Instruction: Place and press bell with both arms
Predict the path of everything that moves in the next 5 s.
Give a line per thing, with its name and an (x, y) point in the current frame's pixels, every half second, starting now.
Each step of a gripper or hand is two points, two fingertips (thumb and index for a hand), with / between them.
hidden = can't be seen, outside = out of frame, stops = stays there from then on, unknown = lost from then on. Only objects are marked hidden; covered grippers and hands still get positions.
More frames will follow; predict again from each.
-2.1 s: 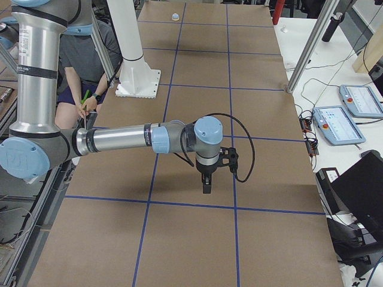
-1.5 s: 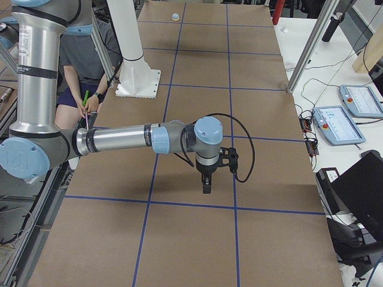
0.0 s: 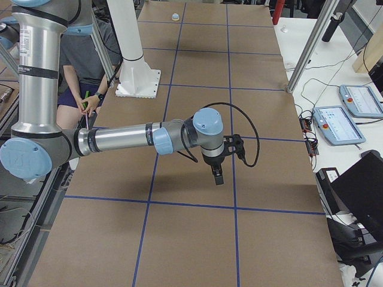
hand on the right: (82, 102)/(83, 112) (82, 102)/(83, 112) (82, 102)/(83, 112) (82, 102)/(83, 112) (82, 102)/(83, 112) (78, 78)/(77, 84) (73, 41)/(68, 40) (74, 41)/(68, 40) (79, 65)/(75, 67) (80, 84)/(80, 90) (81, 102)/(85, 112)
robot's left gripper: outside outside outside outside/(200, 3) outside/(188, 5) (186, 4)/(183, 9) (183, 9)/(179, 14) (179, 12)/(176, 17) (177, 12)/(174, 16) stops
robot's right gripper: (215, 162)/(219, 182) (214, 153)/(220, 172) (212, 147)/(219, 167) (210, 157)/(216, 176) (206, 162)/(213, 180) (204, 162)/(211, 181) stops

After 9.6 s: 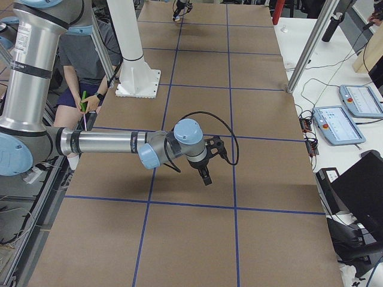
small blue and white bell: (176, 18) (180, 20) (183, 22) (191, 26) (203, 34) (211, 47) (212, 63) (209, 78) (207, 83) (205, 86) (206, 86)
hand on the right: (81, 102)/(85, 112) (81, 102)/(85, 112) (81, 102)/(85, 112) (82, 102)/(85, 112) (82, 102)/(85, 112) (80, 96)/(84, 108) (73, 83)/(75, 93) (64, 67)/(65, 75) (63, 65)/(64, 73) (63, 66)/(63, 73) (64, 68)/(64, 76)
robot's left gripper: (173, 14)/(171, 17) (174, 15)/(171, 18) (178, 18)/(175, 20) (188, 25)/(185, 28) (200, 34)/(197, 36) (208, 44)/(206, 48) (211, 64)/(210, 69) (204, 76)/(204, 82) (201, 82)/(200, 88) (201, 81)/(200, 89) (205, 77)/(205, 85)
robot's right gripper: (201, 163)/(208, 181) (201, 163)/(208, 181) (202, 163)/(209, 181) (201, 164)/(208, 183) (199, 168)/(205, 186) stops

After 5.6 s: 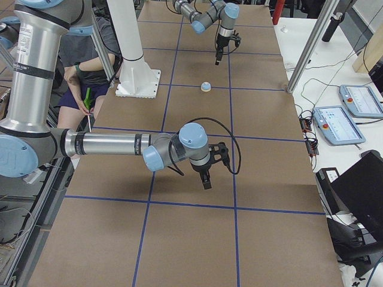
hand on the right: (65, 72)/(65, 80) outside outside outside (65, 65)/(64, 72) stops
robot's left gripper: (214, 58)/(214, 65) (218, 34)/(215, 40) (220, 9)/(214, 15) outside outside outside stops
robot's right gripper: (204, 166)/(208, 185) (209, 160)/(213, 179) (220, 137)/(223, 155) (225, 103)/(226, 119) (222, 80)/(221, 94) (213, 74)/(212, 85) (211, 68)/(209, 77) (209, 74)/(208, 77) (208, 79)/(208, 79) (207, 82)/(207, 82) (207, 83)/(207, 83)

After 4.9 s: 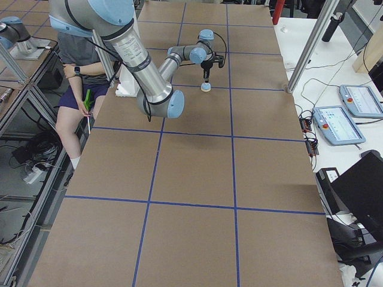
hand on the left: (87, 111)/(87, 116) (87, 111)/(87, 116) (86, 110)/(86, 116) (84, 110)/(84, 116) (83, 105)/(82, 112) (83, 103)/(82, 110) (84, 104)/(82, 111) (84, 105)/(82, 111) (85, 106)/(83, 112) (86, 108)/(83, 114) (87, 110)/(83, 116)
robot's right gripper: (207, 82)/(207, 82) (206, 84)/(206, 84) (206, 83)/(206, 83) (205, 76)/(205, 77) (217, 78)/(217, 85) (232, 100)/(236, 111) (234, 139)/(241, 154) (216, 175)/(222, 194) (200, 188)/(203, 209) (198, 190)/(201, 211) (197, 190)/(201, 211)

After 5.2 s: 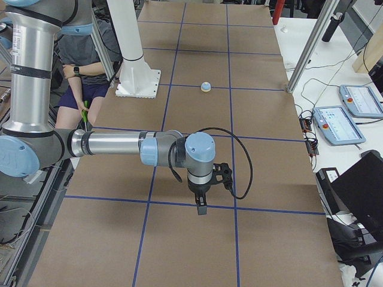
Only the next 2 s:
robot's right gripper: (197, 190)/(201, 211) (194, 192)/(197, 214) (192, 193)/(195, 215) (190, 194)/(192, 216) (190, 194)/(192, 216)

